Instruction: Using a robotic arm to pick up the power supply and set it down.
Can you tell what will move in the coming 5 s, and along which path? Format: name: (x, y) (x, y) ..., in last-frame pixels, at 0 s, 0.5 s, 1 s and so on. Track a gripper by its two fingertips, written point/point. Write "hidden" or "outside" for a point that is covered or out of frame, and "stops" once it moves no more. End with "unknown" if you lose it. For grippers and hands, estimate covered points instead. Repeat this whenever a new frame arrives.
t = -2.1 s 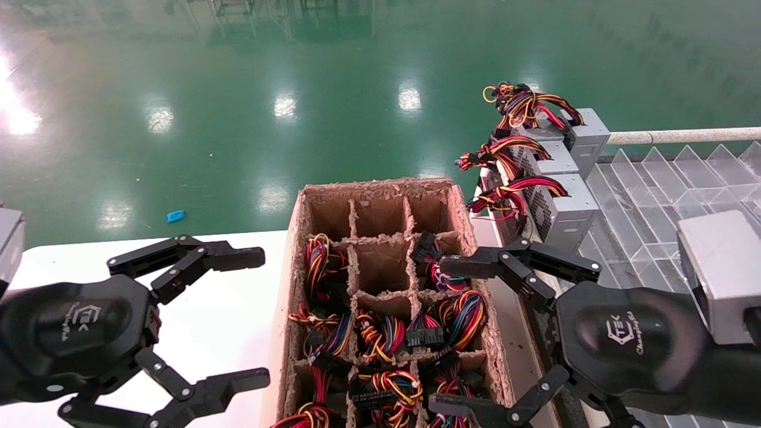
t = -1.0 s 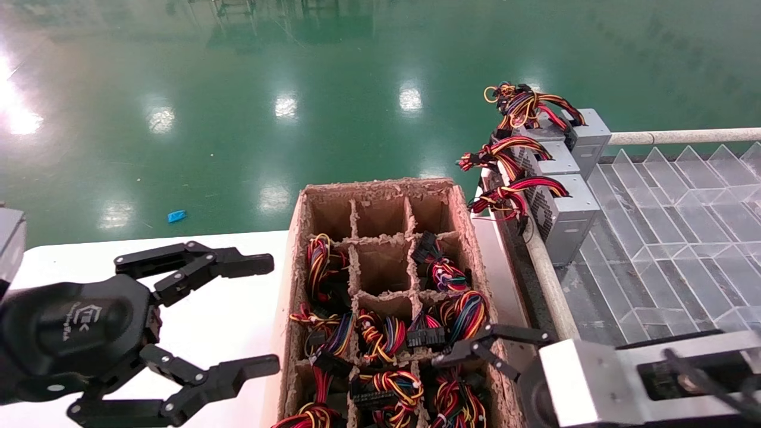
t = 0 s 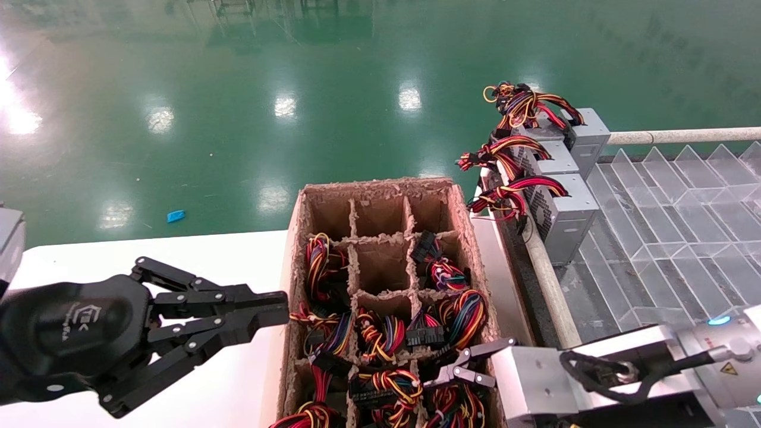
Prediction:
grey power supply with coloured cables: (453, 413) (453, 413) (453, 413) (452, 400) (456, 367) (490, 226) (590, 129) (683, 160) (660, 182) (630, 176) (631, 177)
robot's right gripper: outside/(450, 405) outside/(452, 412) outside/(457, 425) (452, 413)/(451, 408) (459, 303)/(458, 298) (535, 99)/(535, 93) outside outside (714, 81)/(715, 77) (686, 80)/(687, 76) (694, 76)/(695, 73)

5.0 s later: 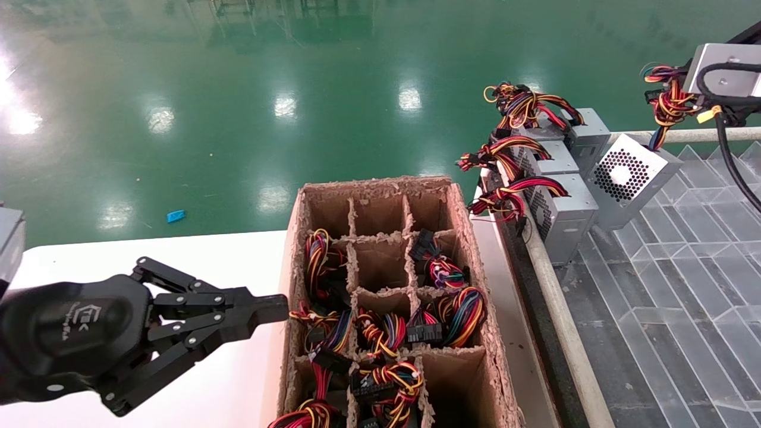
grey power supply with coloured cables: (631, 177) (631, 169) (623, 162) (611, 160) (601, 162) stops
robot's right gripper: (694, 76)/(695, 73) (701, 74)/(702, 71) (667, 88)/(668, 85) (671, 83)/(672, 80) (637, 84)/(638, 81) (605, 90)/(606, 87) (608, 93)/(610, 90) (609, 92)/(611, 87) (583, 84)/(592, 62) (538, 127)/(556, 81) (497, 194)/(517, 135)

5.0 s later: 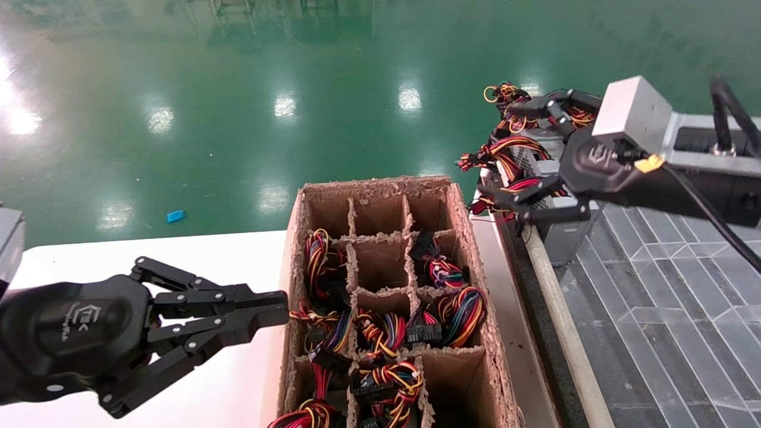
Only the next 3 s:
robot's left gripper: (289, 313)/(289, 305) (288, 326)/(286, 293) (280, 354)/(276, 273) (270, 373)/(266, 261) stops
robot's right gripper: (497, 194)/(517, 135) (468, 262)/(486, 194) (457, 354)/(466, 263) (464, 425)/(462, 309) (462, 415)/(463, 303) stops

